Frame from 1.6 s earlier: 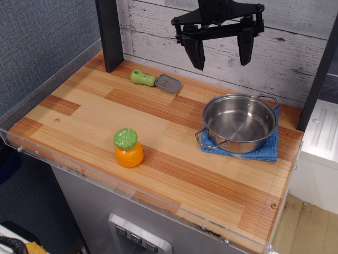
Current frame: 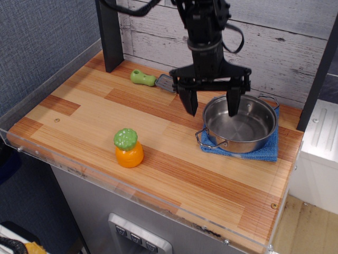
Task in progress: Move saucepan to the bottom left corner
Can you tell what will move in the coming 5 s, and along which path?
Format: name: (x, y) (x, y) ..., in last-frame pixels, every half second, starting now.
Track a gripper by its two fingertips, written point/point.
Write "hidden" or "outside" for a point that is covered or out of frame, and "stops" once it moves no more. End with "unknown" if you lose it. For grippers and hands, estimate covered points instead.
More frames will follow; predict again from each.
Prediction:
silver saucepan: (240, 123) (240, 123) (240, 124) (240, 126) (235, 118) (224, 97) (165, 86) (107, 91) (82, 107) (83, 112) (86, 112)
black robot gripper: (192, 115)/(232, 116) (195, 127)/(224, 128) (200, 131)/(215, 132) (201, 132)/(211, 132) (195, 124)/(205, 124) (181, 106)/(190, 105) (126, 102)/(135, 99) (72, 111)/(82, 107) (51, 127)/(61, 122) (54, 131)/(64, 126) (55, 133)/(73, 124)

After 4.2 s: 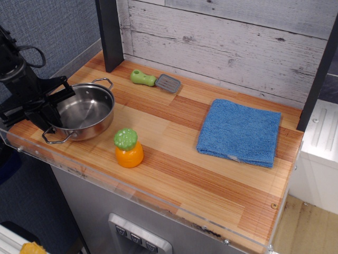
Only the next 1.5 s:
silver saucepan: (80, 112) (86, 112) (86, 113) (90, 111)
black robot gripper: (51, 131)/(61, 126) (56, 131)/(66, 126) (53, 135)/(79, 122) (55, 120)/(90, 103)

